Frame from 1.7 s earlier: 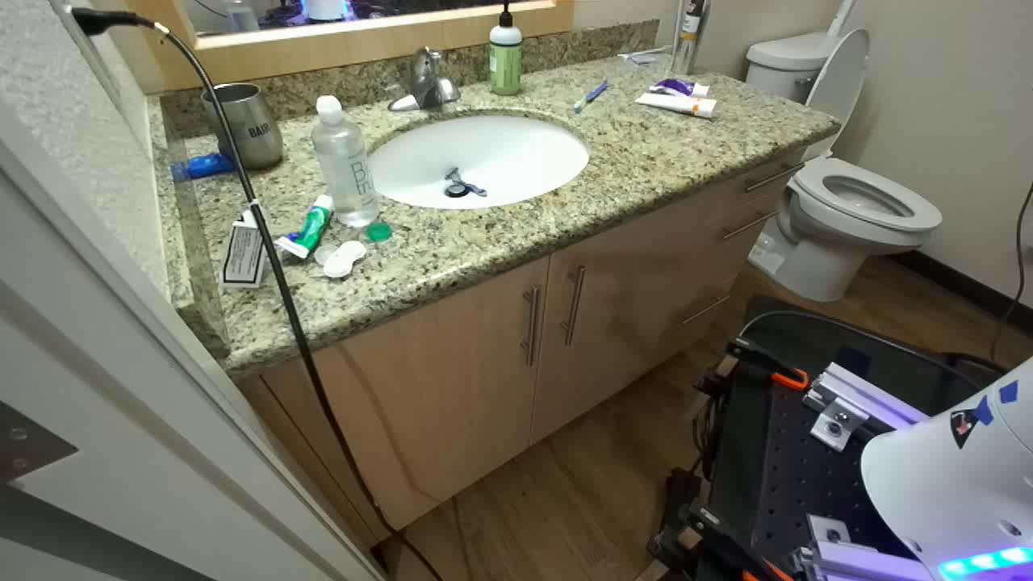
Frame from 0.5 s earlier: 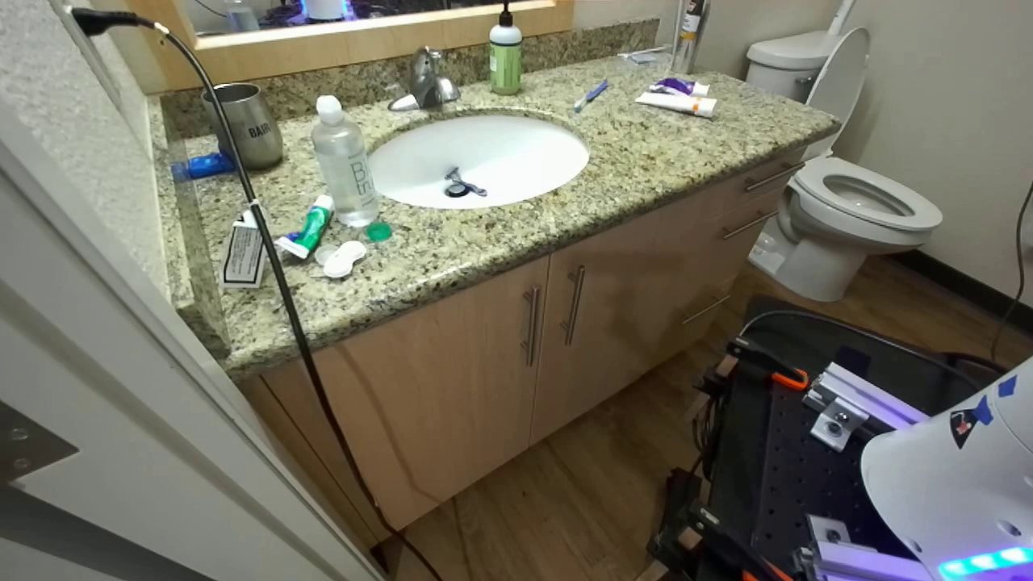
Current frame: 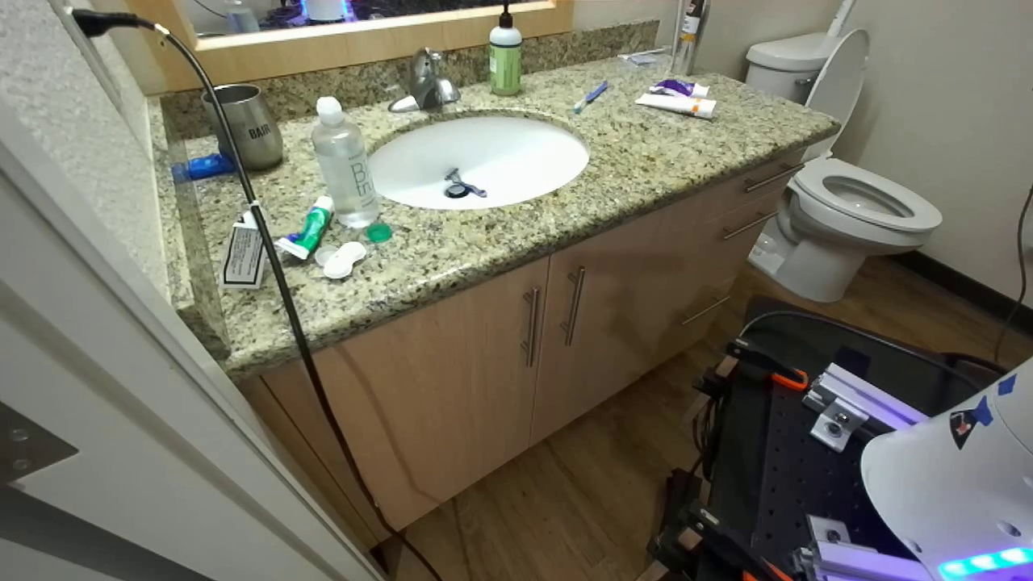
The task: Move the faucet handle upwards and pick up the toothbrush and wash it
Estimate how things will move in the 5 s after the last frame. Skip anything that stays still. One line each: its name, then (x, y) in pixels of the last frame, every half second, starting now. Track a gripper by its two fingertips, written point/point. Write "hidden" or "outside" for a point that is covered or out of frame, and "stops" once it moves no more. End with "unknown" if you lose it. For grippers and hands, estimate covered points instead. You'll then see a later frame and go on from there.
gripper: outside outside outside outside (490, 19)/(445, 30) (480, 33)/(435, 46) (473, 48)/(429, 59) (460, 54)/(416, 65) (456, 56)/(420, 64) (441, 61)/(428, 64) (438, 57)/(424, 58)

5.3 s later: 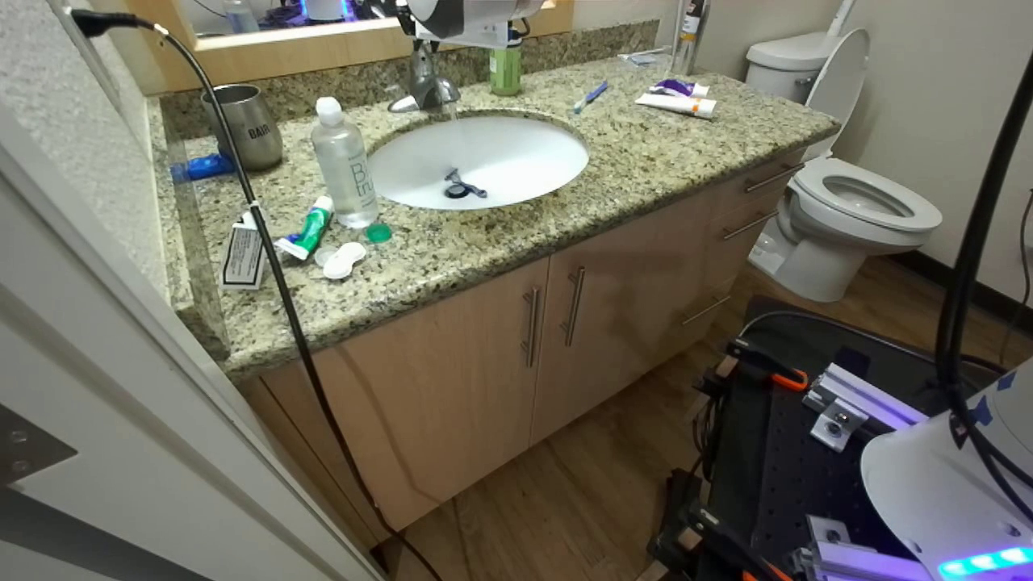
gripper: (431, 45)/(416, 44) outside outside outside outside outside outside (630, 14)/(590, 4) (645, 40)/(608, 31) (642, 51)/(606, 39) (635, 54)/(596, 46)

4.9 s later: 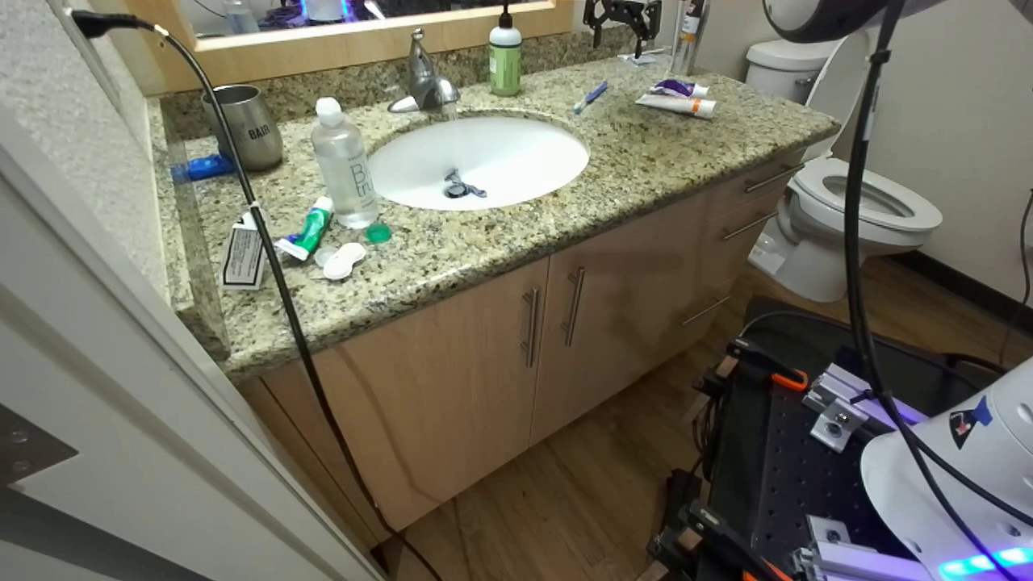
gripper: (637, 54)/(599, 45) (629, 65)/(592, 58) (630, 61)/(593, 53) (629, 75)/(594, 66) (625, 76)/(590, 66) (619, 83)/(584, 74) (614, 90)/(579, 82) (631, 95)/(599, 85) (631, 95)/(603, 86) (620, 92)/(609, 88) (615, 94)/(610, 93)

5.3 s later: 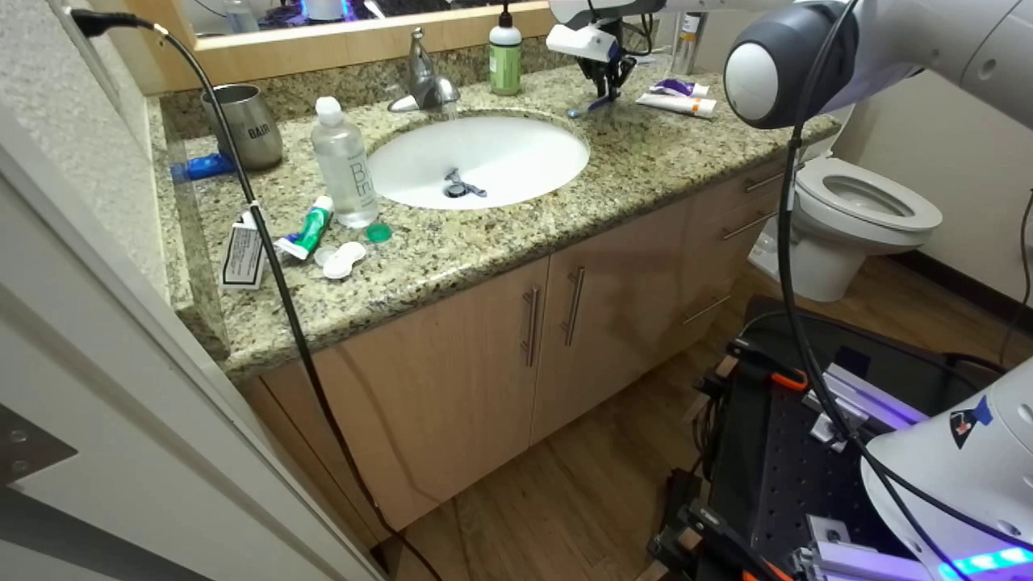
gripper: (613, 98)/(602, 95) (610, 100)/(599, 97) (630, 95)/(602, 89) (632, 98)/(607, 92) (642, 95)/(635, 93) (643, 96)/(630, 93) (623, 100)/(593, 92) (637, 103)/(605, 97) (640, 99)/(609, 91) (643, 96)/(613, 87) (645, 102)/(622, 96)

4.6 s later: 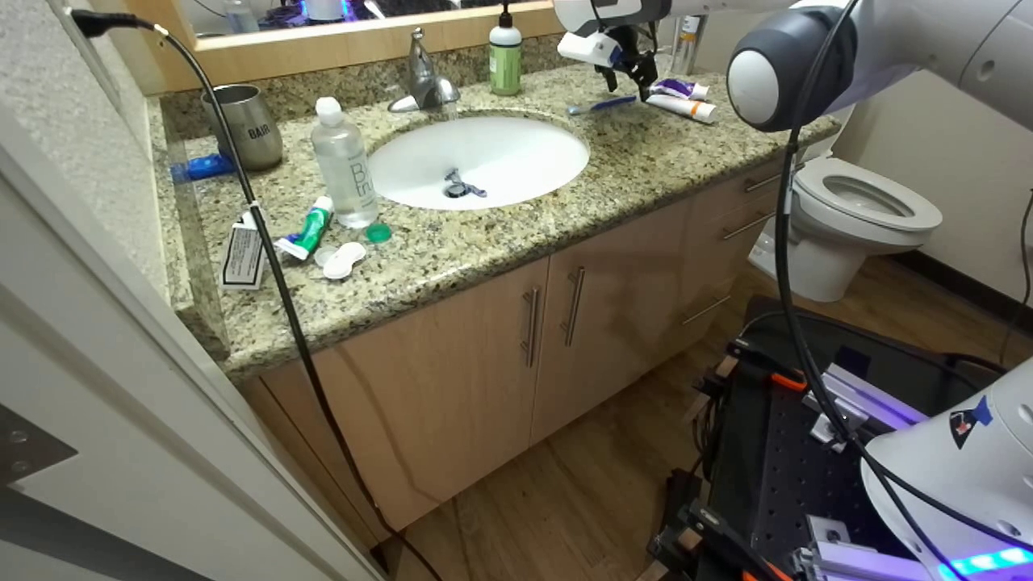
blue toothbrush: (602, 105) (607, 107) (611, 108) (608, 105) (576, 84) (556, 63) (537, 51) (525, 59) (517, 68) (525, 77) (525, 77)
gripper: (644, 97)/(614, 89) (643, 101)/(623, 96) (637, 100)/(633, 99) (638, 100)/(635, 99) (602, 81)/(599, 80) (587, 34)/(584, 33) (549, 28)/(545, 27) (533, 33)/(529, 31) (528, 42)/(524, 40) (542, 66)/(537, 66) (537, 70)/(533, 69)

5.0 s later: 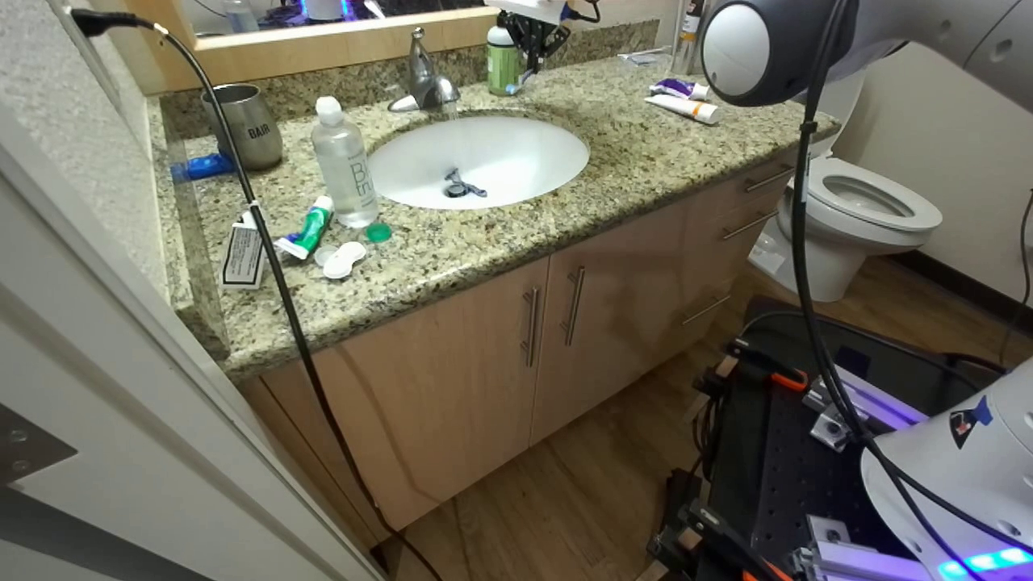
blue toothbrush: (525, 77) (519, 77) (511, 78) (499, 87) (505, 106) (494, 106) (483, 106) (469, 104) stops
gripper: (537, 70)/(533, 69) (523, 72)/(519, 71) (522, 70)/(518, 69) (517, 76)/(514, 74) (516, 94)/(513, 92) (502, 97)/(499, 95) (496, 94)/(493, 92) (483, 88)/(480, 85) stops

